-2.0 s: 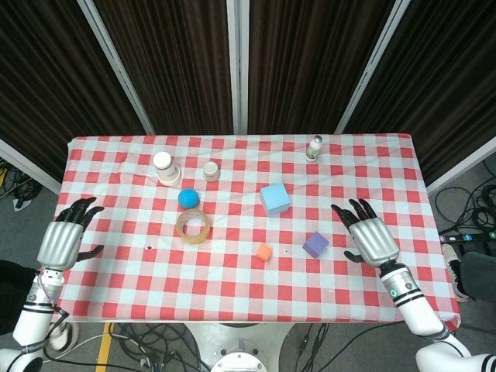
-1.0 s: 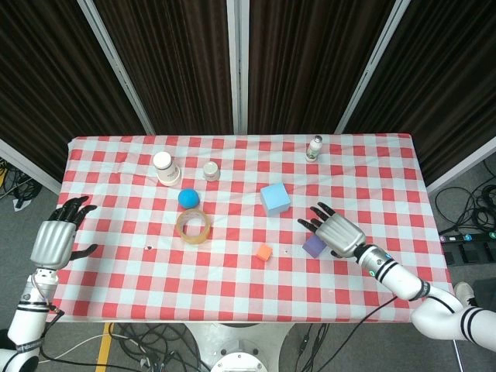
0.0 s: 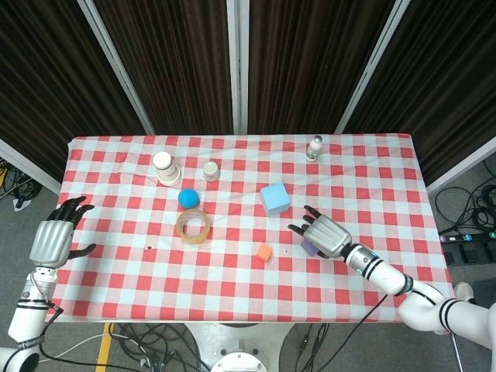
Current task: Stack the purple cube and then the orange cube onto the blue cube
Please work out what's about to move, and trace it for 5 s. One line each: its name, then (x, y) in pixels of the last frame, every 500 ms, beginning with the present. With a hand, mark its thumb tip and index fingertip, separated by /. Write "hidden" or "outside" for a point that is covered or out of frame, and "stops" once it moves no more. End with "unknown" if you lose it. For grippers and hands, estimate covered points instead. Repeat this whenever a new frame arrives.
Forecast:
purple cube: (313, 244) (306, 218) (292, 198) (281, 193) (281, 193) hidden hidden (278, 192) stops
right robot hand: (318, 253)/(288, 226) (311, 228)/(286, 195) (294, 208)/(272, 172) (281, 203)/(262, 166) (279, 203)/(261, 166) (276, 202)/(258, 165) (275, 202)/(255, 163) (266, 217)/(234, 179) (267, 241)/(234, 216) (275, 259)/(244, 240) (272, 263)/(239, 245)

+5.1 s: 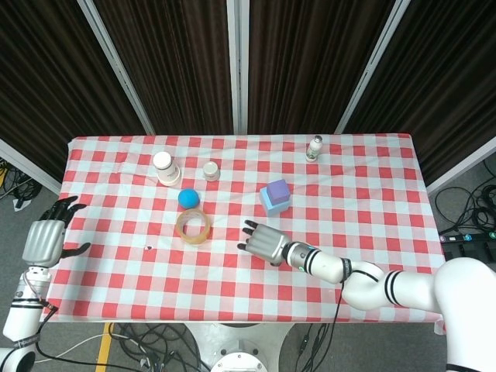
orange cube: hidden hidden (264, 253) (264, 253) (262, 251) (257, 240) (248, 208) (263, 181) (284, 179) (283, 183) (282, 185)
right robot hand: (271, 263)/(238, 246) (269, 260)/(236, 243) (269, 258)/(238, 242) (269, 257)/(238, 244) (267, 256)/(239, 243) (262, 246)/(235, 231) (252, 215)/(227, 195) (267, 188)/(246, 168) (286, 186)/(270, 165) (285, 190)/(270, 170) (283, 192)/(269, 172)

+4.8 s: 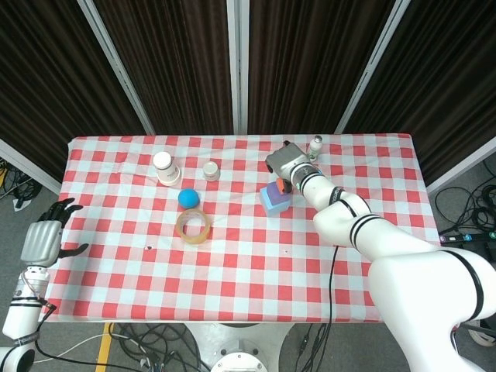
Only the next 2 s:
right robot hand: (284, 191)/(270, 171) (282, 193)/(268, 172) (282, 194)/(266, 171) (281, 189)/(263, 163) (302, 176)/(283, 137)

